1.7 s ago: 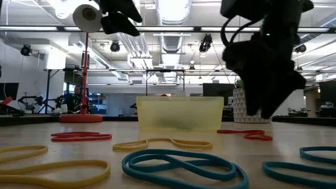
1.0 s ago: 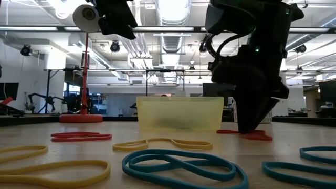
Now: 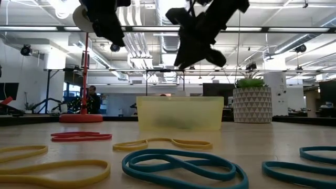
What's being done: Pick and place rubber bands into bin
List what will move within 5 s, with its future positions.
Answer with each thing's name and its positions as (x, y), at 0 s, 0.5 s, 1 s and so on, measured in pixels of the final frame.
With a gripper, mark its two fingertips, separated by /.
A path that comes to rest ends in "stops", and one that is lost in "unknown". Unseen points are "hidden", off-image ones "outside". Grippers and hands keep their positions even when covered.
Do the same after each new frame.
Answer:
red rubber band: (81, 136) (81, 136) (80, 136) (80, 136) (79, 136) (125, 82) (170, 68) hidden hidden hidden hidden
robot's left gripper: (125, 46)/(124, 38) (90, 71)/(78, 62) (94, 87)/(80, 80) (94, 138)/(83, 144) (70, 170)/(69, 170) (144, 56)/(144, 56) (178, 73)/(179, 73) (165, 55)/(167, 45) (139, 57)/(143, 43) stops
robot's right gripper: (176, 70)/(179, 72) (180, 63)/(187, 69) (223, 62)/(229, 67) (233, 69)/(238, 72) (232, 70)/(238, 72) (230, 69)/(238, 71) (258, 71)/(263, 74) outside outside outside outside

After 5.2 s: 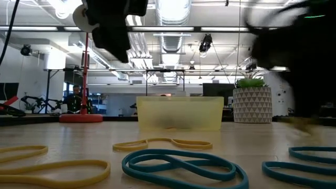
yellow rubber band: (301, 125) (198, 91) hidden hidden hidden hidden hidden hidden hidden hidden hidden
yellow rubber band: (43, 167) (43, 167) (43, 167) (43, 167) (43, 167) (47, 163) (67, 145) (75, 141) (75, 141) (75, 141) (97, 135)
robot's left gripper: (128, 63)/(129, 51) (97, 75)/(92, 69) (79, 89)/(68, 85) (61, 62)/outside (35, 145)/outside outside (52, 149)/(52, 149) (146, 42)/(146, 42) (85, 83)/(79, 81) (84, 127)/(67, 128) (96, 143)/(93, 144)
robot's right gripper: (308, 133)/(308, 133) (188, 76)/(188, 76) (183, 92)/(187, 93) (212, 76)/(209, 78) (222, 65)/(220, 68) (222, 64)/(220, 68) (222, 64)/(220, 68) (256, 74)/(255, 73) (299, 73)/(292, 72) (290, 82)/(287, 79) (291, 84)/(288, 80)

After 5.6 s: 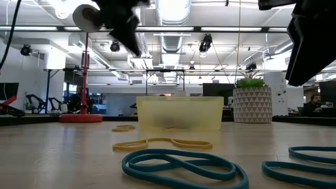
robot's left gripper: (138, 57)/(138, 57) (116, 70)/(116, 70) (122, 104)/(113, 107) (131, 114)/(125, 116) (130, 130)/(124, 132) (137, 119)/(134, 120) (130, 128)/(126, 129) (125, 130)/(125, 130) (118, 111)/(118, 111) (126, 95)/(126, 95) (127, 123)/(121, 125)
robot's right gripper: (291, 86)/(288, 82) (287, 88)/(288, 84) (289, 91)/(289, 86) (289, 92)/(289, 87) (290, 93)/(291, 88) (290, 94)/(292, 89) (288, 95)/(290, 90) (282, 96)/(286, 91) (280, 96)/(283, 91) stops

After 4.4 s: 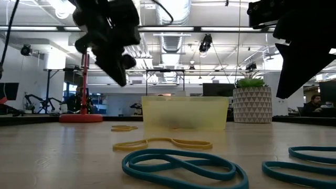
yellow rubber band: (124, 128) (124, 128) (124, 128) (124, 128) (124, 128) (125, 128) (126, 127) (123, 124) (121, 121) (163, 91) (202, 63)
robot's left gripper: (124, 85)/(124, 85) (127, 122)/(121, 124) (123, 131)/(119, 132) (118, 135)/(118, 135) (123, 104)/(123, 104) (128, 99)/(128, 99) (138, 121)/(133, 122) (133, 131)/(130, 132) (125, 114)/(125, 114) (164, 47)/(164, 47) (175, 73)/(175, 73)
robot's right gripper: (279, 98)/(283, 92) (278, 98)/(282, 93) (279, 99)/(283, 93) (279, 100)/(284, 94) (279, 100)/(283, 94) (279, 101)/(283, 95) (280, 102)/(284, 95) (281, 102)/(284, 95) (281, 103)/(285, 96) (284, 106)/(287, 98) (310, 110)/(310, 103)

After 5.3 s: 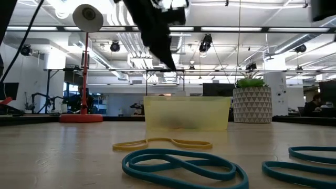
teal rubber band: (318, 155) (318, 152) (317, 154) (317, 156) (305, 145) (251, 115) (191, 87) hidden hidden hidden hidden
robot's left gripper: (173, 70)/(173, 71) (155, 51)/(152, 49) (124, 80)/(121, 81) (122, 80)/(119, 81) (118, 80)/(114, 82) (97, 84)/(92, 87) (85, 90)/(81, 93) (90, 91)/(86, 92) (137, 78)/(136, 68) (119, 130)/(115, 127) (127, 142)/(125, 146)
robot's right gripper: outside outside outside outside outside (201, 72)/(201, 72) (184, 82)/(184, 82) (198, 92)/(203, 92) (257, 73)/(253, 78) outside outside

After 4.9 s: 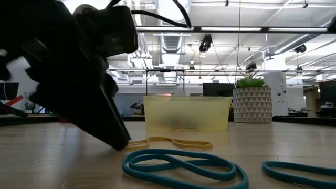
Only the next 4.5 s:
yellow rubber band: (164, 144) (175, 136) (186, 129) (195, 127) (203, 134) (207, 138) (208, 137) (211, 77) (196, 56) (186, 91)
robot's left gripper: (122, 146)/(118, 150) (141, 150)/(143, 155) (160, 170)/(160, 171) (198, 67)/(198, 67) (183, 73)/(183, 73) (192, 111)/(196, 111) (195, 142)/(199, 146) (202, 116)/(202, 116) (196, 28)/(196, 28) (182, 89)/(185, 89)
robot's right gripper: outside outside outside outside outside outside outside outside outside/(333, 106) outside

